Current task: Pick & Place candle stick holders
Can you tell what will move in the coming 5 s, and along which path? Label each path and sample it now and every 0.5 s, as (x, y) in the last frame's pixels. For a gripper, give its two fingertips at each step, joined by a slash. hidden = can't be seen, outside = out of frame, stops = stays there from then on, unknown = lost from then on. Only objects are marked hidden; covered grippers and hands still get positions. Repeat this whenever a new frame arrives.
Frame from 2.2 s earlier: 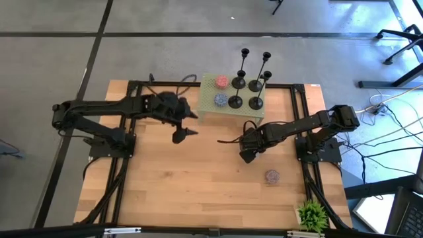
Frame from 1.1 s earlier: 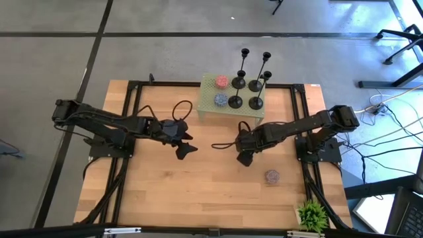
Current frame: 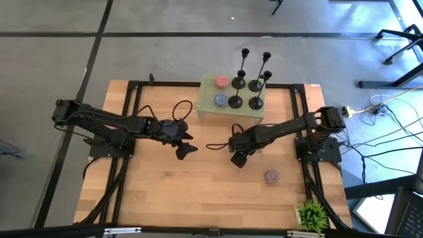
light blue patterned candle tin: hidden (208, 149) (208, 142) (209, 141) (209, 140) (211, 141) (214, 143) (216, 144) (217, 143) (217, 142) (215, 140)
robot's left gripper: (193, 139)/(198, 149) (194, 136)/(200, 144) (200, 135)/(206, 142) (206, 137)/(211, 142) (206, 138)/(210, 142) (207, 138)/(210, 142) (210, 134)/(212, 137) (209, 134)/(210, 138) (208, 133)/(211, 137) (212, 136)/(215, 139) (212, 138)/(215, 141)
robot's right gripper: (239, 157)/(246, 148) (209, 156)/(212, 143) (206, 148)/(210, 135) (207, 147)/(210, 134) (207, 147)/(211, 134) (208, 148)/(211, 134) (213, 151)/(217, 137) (214, 149)/(218, 135) stops

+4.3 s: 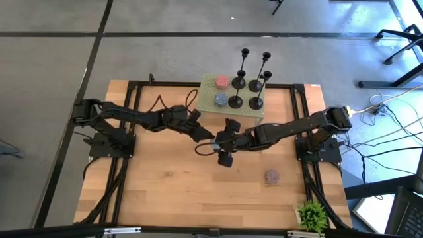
light blue patterned candle tin: (217, 143) (216, 141) (214, 138) stops
robot's right gripper: (214, 148)/(218, 135) (216, 148)/(220, 134) (212, 145)/(217, 131) (209, 143)/(213, 130) (209, 141)/(213, 127) stops

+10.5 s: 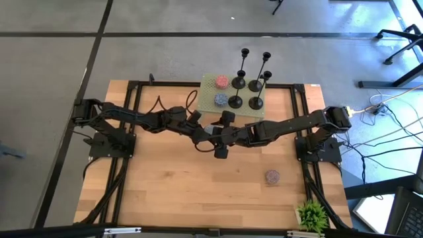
light blue patterned candle tin: (210, 132) (210, 132) (210, 132) (210, 133) (210, 134) (209, 132) (209, 132) (209, 125) (203, 110) (196, 95) (197, 97)
robot's left gripper: (214, 136)/(215, 138) (214, 136)/(215, 138) (214, 136)/(215, 138) (214, 136)/(215, 138) (214, 136)/(216, 138) (214, 135)/(216, 137) (214, 136)/(215, 138) (213, 132)/(214, 134) (209, 114)/(210, 114) (200, 98)/(203, 97) (200, 98)/(203, 99)
robot's right gripper: (208, 139)/(211, 125) (208, 139)/(211, 124) (208, 140)/(211, 125) (208, 141)/(210, 126) (206, 147)/(208, 130) (206, 142)/(209, 125) (206, 141)/(210, 124) (217, 138)/(223, 122) (226, 140)/(232, 124) (224, 140)/(231, 124) (218, 129)/(226, 114)

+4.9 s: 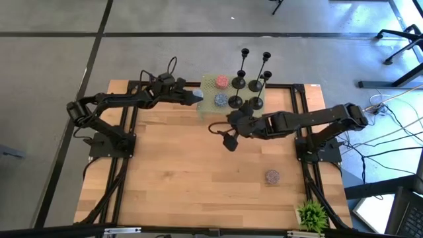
light blue patterned candle tin: (197, 96) (198, 102) (199, 109) (200, 114) (202, 115) (203, 115) (203, 115) (203, 113) (201, 105) (200, 102) (202, 107)
robot's left gripper: (200, 99)/(203, 99) (202, 103)/(204, 104) (203, 112)/(203, 113) (205, 120)/(205, 121) (208, 120)/(208, 121) (208, 121)/(208, 123) (208, 121)/(208, 123) (208, 120)/(208, 122) (206, 110)/(207, 111) (204, 108)/(205, 109) (205, 114)/(206, 114)
robot's right gripper: (219, 132)/(227, 117) (215, 133)/(221, 118) (202, 134)/(206, 120) (200, 125)/(204, 112) (200, 122)/(205, 109) (200, 121)/(205, 107) (201, 121)/(206, 107) (203, 121)/(207, 108) (204, 118)/(209, 105) (204, 123)/(209, 110) (206, 128)/(212, 116)

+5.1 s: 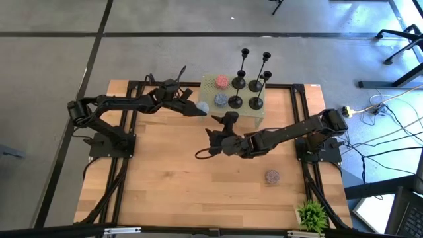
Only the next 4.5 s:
light blue patterned candle tin: (202, 108) (202, 103) (204, 103) (204, 101) stops
robot's left gripper: (205, 114)/(207, 115) (205, 110)/(207, 110) (207, 110)/(208, 109) (206, 110)/(208, 108) (205, 117)/(205, 115) (194, 109)/(191, 112) (182, 103)/(182, 104) (192, 105)/(192, 105) (200, 107)/(200, 107) (201, 103)/(201, 103)
robot's right gripper: (207, 128)/(212, 116) (207, 128)/(212, 116) (207, 128)/(212, 116) (207, 128)/(212, 116) (209, 126)/(215, 114) (209, 131)/(212, 126) (239, 122)/(239, 121) (240, 133)/(240, 133) (246, 150)/(246, 150) (243, 150)/(243, 150)

